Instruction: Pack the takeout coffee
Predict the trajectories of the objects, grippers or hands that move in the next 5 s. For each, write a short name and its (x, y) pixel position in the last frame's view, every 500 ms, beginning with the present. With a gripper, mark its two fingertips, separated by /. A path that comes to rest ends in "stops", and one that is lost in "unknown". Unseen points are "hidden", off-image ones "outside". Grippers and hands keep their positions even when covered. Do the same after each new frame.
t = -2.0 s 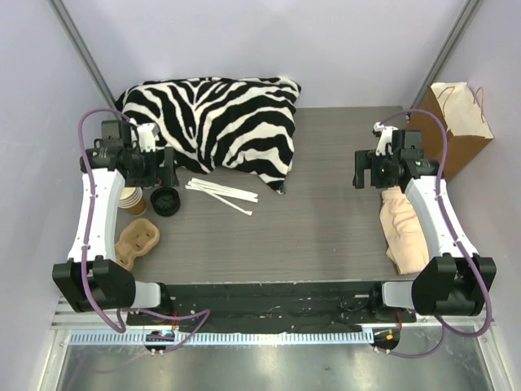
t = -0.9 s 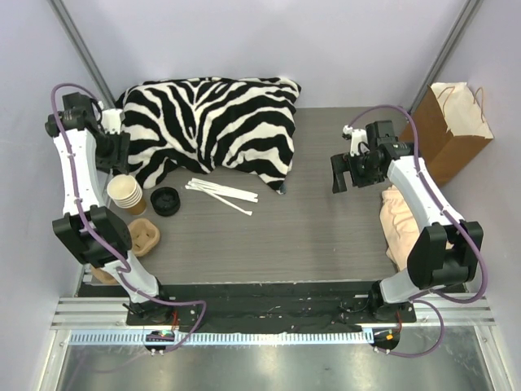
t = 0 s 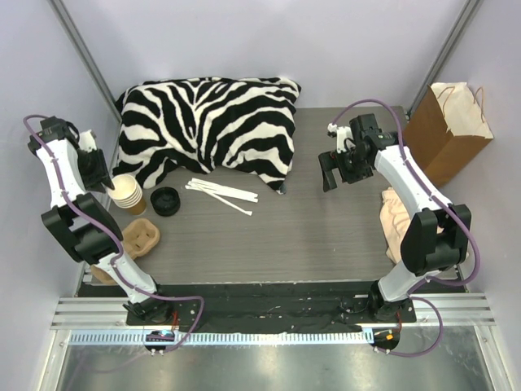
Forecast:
brown paper cup: (125, 191) (125, 191) (127, 190) (128, 190) (128, 190) (127, 190) (125, 190) (126, 187) (121, 167) (153, 162) (251, 207)
robot's left gripper: (106, 190)/(114, 187) (106, 190)/(113, 188) (112, 192)/(112, 192) (110, 193)/(114, 191) (111, 190)/(111, 190) (105, 179)/(105, 179) (110, 187)/(110, 187) (109, 187)/(109, 187) (98, 166)/(98, 166) (141, 139)/(141, 139) (256, 206)/(256, 206)
robot's right gripper: (325, 190)/(349, 182) (324, 190)/(348, 182) (324, 190)/(348, 182) (323, 190)/(347, 183) (323, 191)/(346, 183) (323, 191)/(346, 183) (321, 190)/(344, 182) (312, 181)/(334, 173) (292, 170)/(312, 160) (293, 171)/(313, 162) (316, 181)/(339, 173)

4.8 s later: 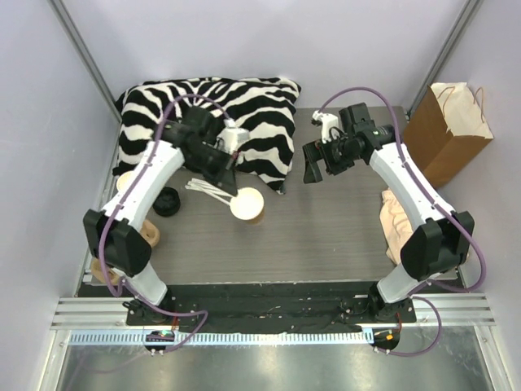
brown paper cup: (247, 205) (260, 211) (273, 218) stops
black plastic lid: (165, 200) hidden hidden (165, 200) (165, 200) (165, 200) (165, 200) (174, 196) (199, 184) (225, 173) (251, 155)
robot's left gripper: (237, 193)/(238, 193) (266, 210)/(266, 210) (262, 205)/(270, 209) (216, 159)/(238, 163) (169, 169)/(190, 190) (169, 195)/(178, 214) (167, 195)/(173, 210) (167, 205)/(170, 213) (168, 205)/(169, 206) (203, 156)/(204, 157) (254, 158)/(254, 158)
robot's right gripper: (306, 180)/(328, 171) (323, 185)/(346, 178) (323, 185)/(346, 179) (323, 185)/(346, 179) (322, 182)/(344, 176) (321, 185)/(343, 178) (320, 186)/(342, 180) (320, 187)/(342, 181) (320, 186)/(342, 180) (320, 173)/(341, 165) (321, 158)/(341, 142)

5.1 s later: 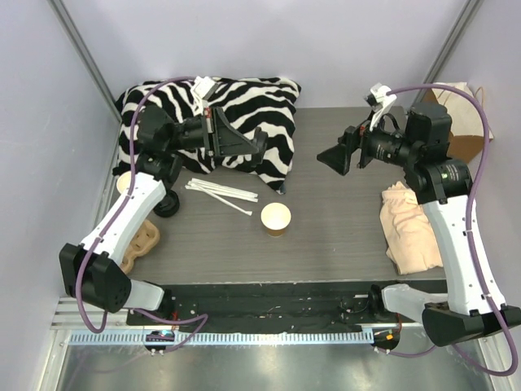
black plastic lid: (259, 147) (264, 144) (266, 147) (267, 148) (267, 150) (267, 150) (269, 152) (271, 163) (277, 188) (279, 205) (277, 212)
robot's left gripper: (257, 147)/(257, 148) (260, 145)/(259, 146) (262, 149)/(261, 149) (263, 151)/(263, 151) (265, 152)/(264, 152) (265, 153)/(264, 153) (270, 151)/(263, 152) (252, 155)/(250, 150) (210, 168)/(231, 171) (210, 185)/(231, 186) (213, 189)/(234, 189)
robot's right gripper: (319, 155)/(338, 139) (306, 131)/(313, 123) (281, 142)/(285, 131) (279, 144)/(284, 133) (279, 143)/(282, 135) (280, 140)/(280, 140) (282, 142)/(282, 142) (288, 151)/(288, 151) (290, 176)/(290, 176) (291, 199)/(291, 199) (289, 204)/(289, 204)

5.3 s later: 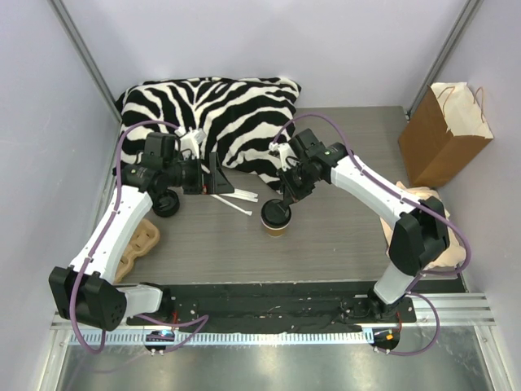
robot's left gripper: (213, 190)/(234, 189) (213, 191)/(234, 190) (214, 192)/(235, 191) (215, 193)/(235, 192) (215, 193)/(236, 192) (216, 193)/(236, 192) (216, 193)/(236, 192) (218, 193)/(237, 192) (238, 201)/(250, 204) (257, 206)/(264, 205) (273, 208)/(273, 208)
robot's right gripper: (286, 204)/(286, 204) (285, 204)/(285, 204) (284, 198)/(284, 198) (287, 202)/(287, 202) (287, 202)/(287, 202) (285, 204)/(285, 204) (284, 207)/(285, 205) (277, 205)/(287, 199) (287, 190)/(289, 189) (274, 210)/(274, 210) (272, 216)/(273, 216)

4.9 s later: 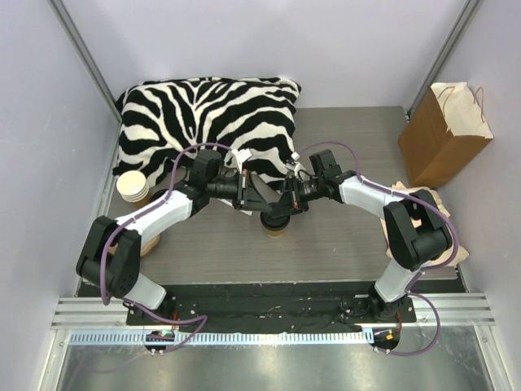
robot's left gripper: (271, 209)/(271, 209) (271, 224)/(271, 223) (268, 222)/(268, 222) (268, 222)/(268, 222) (268, 222)/(269, 222) (268, 223)/(268, 223) (268, 223)/(268, 223) (270, 208)/(270, 208) (271, 205)/(271, 205) (269, 198)/(269, 198) (275, 201)/(275, 201)
robot's right gripper: (273, 216)/(273, 216) (273, 216)/(273, 216) (273, 211)/(273, 211) (274, 211)/(274, 211) (276, 218)/(276, 218) (273, 202)/(273, 202) (272, 208)/(272, 208) (274, 204)/(274, 204) (279, 217)/(279, 217) stops

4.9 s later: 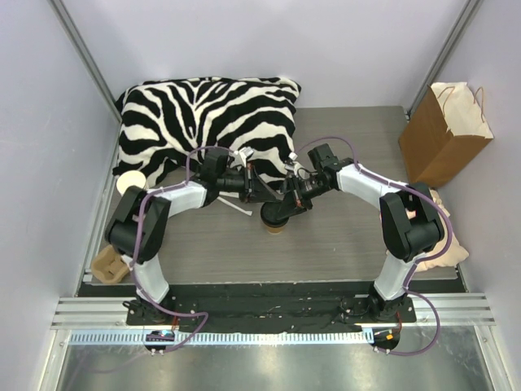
robot's left gripper: (275, 199)/(275, 199) (273, 199)/(273, 199) (272, 206)/(272, 206) (273, 214)/(273, 214) (274, 214)/(274, 214) (274, 214)/(274, 214) (274, 214)/(274, 214) (274, 214)/(274, 214) (274, 214)/(274, 214) (275, 206)/(275, 206) (275, 215)/(275, 215)
robot's right gripper: (278, 218)/(278, 218) (277, 217)/(277, 217) (275, 204)/(276, 204) (276, 198)/(276, 198) (275, 205)/(275, 205) (277, 208)/(277, 208) (281, 228)/(281, 228) (273, 195)/(273, 195) (274, 205)/(274, 205) (275, 197)/(275, 197) (277, 211)/(277, 211)

